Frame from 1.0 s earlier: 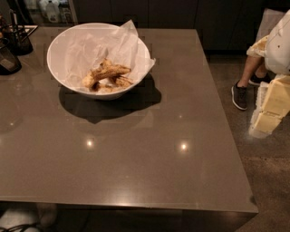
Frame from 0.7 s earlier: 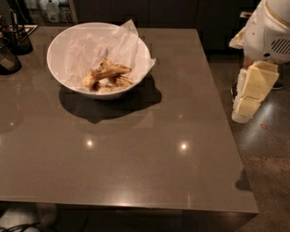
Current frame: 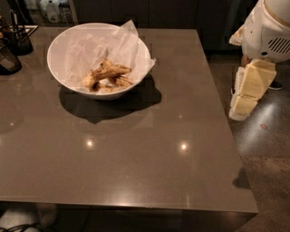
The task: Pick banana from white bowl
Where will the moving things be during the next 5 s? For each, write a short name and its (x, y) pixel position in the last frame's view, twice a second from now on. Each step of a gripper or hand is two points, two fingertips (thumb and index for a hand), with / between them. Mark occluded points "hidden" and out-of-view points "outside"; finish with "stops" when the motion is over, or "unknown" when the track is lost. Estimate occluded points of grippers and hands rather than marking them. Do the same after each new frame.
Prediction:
robot gripper: (237, 118)/(230, 42) (206, 94)/(199, 22) (190, 83)/(182, 13) (178, 78)/(170, 9) (158, 69)/(151, 5) (151, 65)/(144, 4) (142, 61)/(134, 2) (134, 58)/(123, 2) (127, 59)/(114, 5) (120, 60)/(103, 13) (117, 62)/(101, 24)
bystander's hand: outside (242, 25)/(244, 31) outside outside outside (248, 39)/(251, 42) outside outside outside outside outside

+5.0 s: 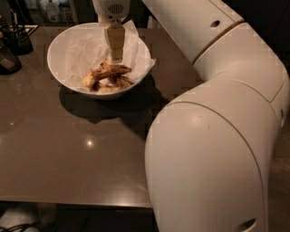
brown-spotted banana: (106, 73) (106, 73) (106, 73) (106, 73) (106, 73) (106, 73) (105, 73) (105, 71) (106, 63) (104, 59) (98, 66)
robot gripper: (117, 62)/(101, 24) (115, 67)/(100, 32) (113, 73)/(99, 41) (112, 79)/(99, 49) (110, 84)/(99, 57) (111, 86)/(102, 63) (110, 84)/(105, 66) (110, 80)/(107, 65) (112, 72)/(109, 58) (111, 68)/(108, 53) (105, 75)/(103, 59)

